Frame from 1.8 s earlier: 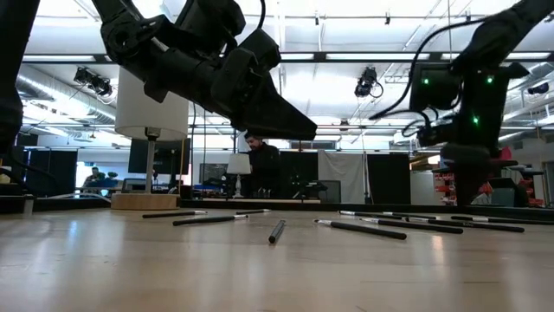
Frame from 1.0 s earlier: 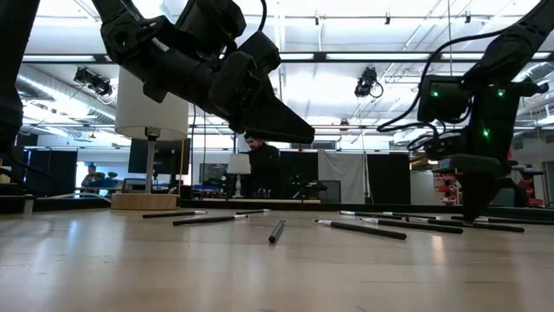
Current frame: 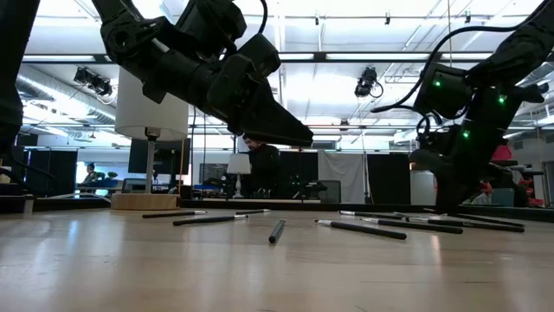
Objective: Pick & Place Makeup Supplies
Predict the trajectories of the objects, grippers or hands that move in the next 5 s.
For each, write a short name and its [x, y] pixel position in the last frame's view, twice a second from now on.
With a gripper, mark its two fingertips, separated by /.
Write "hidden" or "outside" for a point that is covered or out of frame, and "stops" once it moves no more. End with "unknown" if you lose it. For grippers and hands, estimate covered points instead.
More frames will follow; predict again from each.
large black makeup brush: [474, 218] [466, 218] [457, 218] [448, 218] [452, 219] [459, 214] [454, 171] [432, 71] [403, 19] [384, 29] [368, 63]
robot's left gripper: [311, 140]/[311, 134] [310, 142]/[310, 136] [309, 145]/[308, 139] [308, 146]/[307, 140] [307, 147]/[306, 142] [307, 146]/[306, 140] [307, 148]/[307, 143] [332, 80]/[329, 73] outside outside outside
robot's right gripper: [439, 213]/[440, 213] [428, 220]/[433, 220] [431, 222]/[445, 221] [444, 229]/[453, 228] [447, 231]/[453, 230] [447, 228]/[448, 228] [415, 181]/[415, 181] [399, 62]/[399, 62] outside outside/[352, 1] [344, 35]/[342, 39]

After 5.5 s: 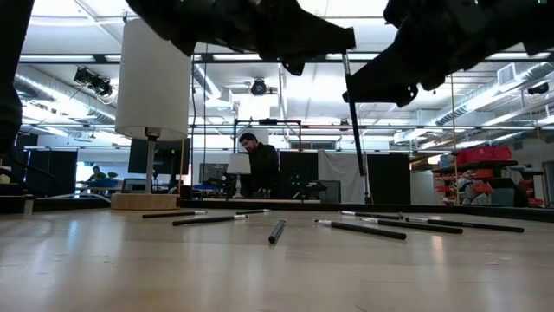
large black makeup brush: [352, 103] [350, 113] [351, 109] [353, 109] hidden hidden hidden hidden [538, 75] stops
robot's left gripper: [350, 41]/[349, 40] [348, 50]/[348, 49] [349, 50]/[348, 48] [349, 48]/[348, 45] [317, 63]/[312, 49] [320, 88]/[316, 78] [324, 90]/[321, 79] [324, 90]/[320, 80] [323, 90]/[320, 80] [323, 90]/[320, 80] [293, 133]/[292, 132]
robot's right gripper: [351, 81]/[346, 95] [378, 101]/[371, 110] [340, 87]/[339, 95] [336, 82]/[336, 83] outside outside outside outside outside outside [360, 41]/[364, 52]

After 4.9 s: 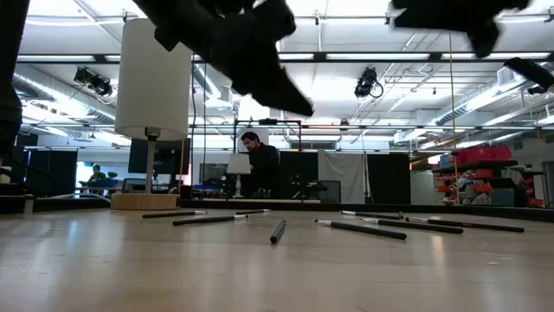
slim black makeup brush: [253, 211] [253, 211] [253, 211] [253, 211] [253, 211] [250, 212] [246, 213] stops
robot's left gripper: [308, 115]/[307, 110] [250, 176]/[254, 178] [247, 177]/[257, 174] [254, 208]/[265, 208] [256, 219]/[257, 220] [256, 221]/[256, 221] [253, 212]/[253, 212] [251, 213]/[253, 211] [255, 219]/[259, 220] [253, 227]/[254, 227] [257, 220]/[258, 220]
robot's right gripper: [386, 13]/[388, 28] [321, 102]/[328, 107] [290, 137]/[297, 143] [287, 134]/[295, 140] [287, 134]/[294, 140] [289, 138]/[296, 145] [292, 145]/[299, 151] stops

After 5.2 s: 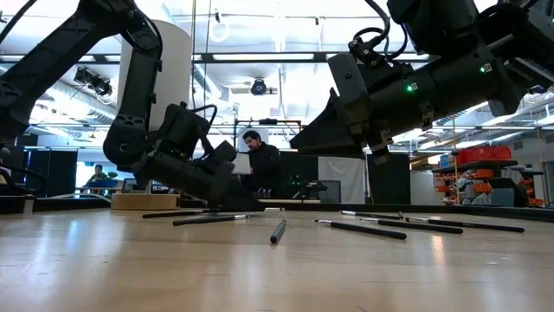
slim black makeup brush: [243, 210] [251, 170] [259, 129] [261, 117] [261, 116] [293, 86] [334, 49] [375, 12] hidden hidden hidden
robot's left gripper: [261, 214]/[261, 214] [272, 184]/[272, 184] [283, 122]/[282, 121] [285, 102]/[284, 100] [285, 102]/[284, 100] [285, 101]/[284, 99] [287, 104]/[283, 96] [287, 119]/[281, 105] [287, 120]/[280, 106] [286, 127]/[280, 114] [286, 129]/[280, 117]
robot's right gripper: [292, 145]/[298, 151] [296, 155]/[302, 160] [303, 150]/[312, 157] [284, 97]/[292, 106] [284, 96]/[291, 105] [282, 92]/[285, 96] [304, 97]/[305, 97] outside outside outside outside

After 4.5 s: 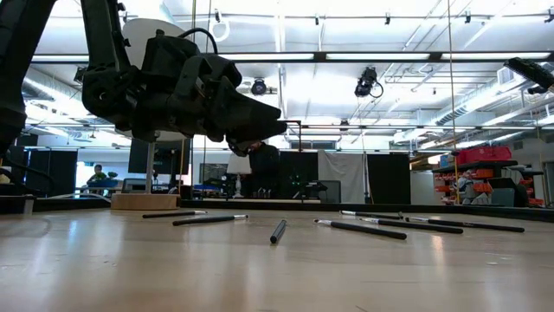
robot's left gripper: [286, 127]/[280, 114] [286, 129]/[280, 117] [286, 130]/[279, 118] [286, 131]/[280, 119] [286, 131]/[280, 118] [286, 131]/[281, 119] [285, 136]/[280, 124] [285, 139]/[282, 127] [285, 139]/[281, 128] [285, 142]/[281, 131] [284, 145]/[280, 134]
robot's right gripper: outside outside outside outside outside [501, 48]/[517, 64] [426, 155]/[444, 159] [416, 210]/[432, 211] [439, 225]/[449, 224] [443, 236]/[450, 233] [454, 237]/[456, 236]

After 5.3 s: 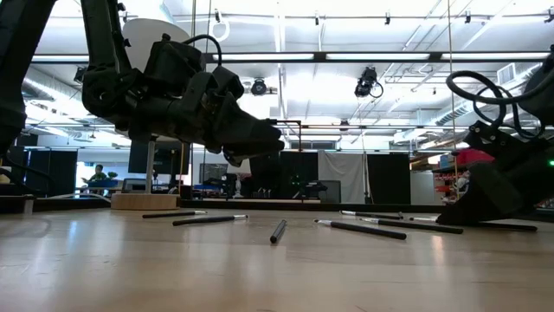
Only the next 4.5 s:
slim black makeup brush: [474, 224] [471, 224] [421, 149] [371, 74] [340, 32] [338, 38] [334, 86] [312, 111] [306, 117] [304, 115]
robot's left gripper: [284, 146]/[280, 135] [284, 146]/[280, 135] [284, 146]/[280, 135] [289, 84]/[279, 78] [296, 15]/[287, 1] [305, 4]/outside [307, 42]/[307, 41] [294, 73]/[294, 71] [293, 77]/[293, 76] [295, 65]/[295, 61]
robot's right gripper: [455, 235]/[456, 235] [439, 223]/[440, 223] [403, 165]/[403, 165] [339, 49]/[339, 50] [313, 16]/[313, 17] [312, 22]/[312, 23] [317, 58]/[318, 64] [317, 82]/[322, 93] [283, 99]/[289, 100] [283, 96]/[284, 97]

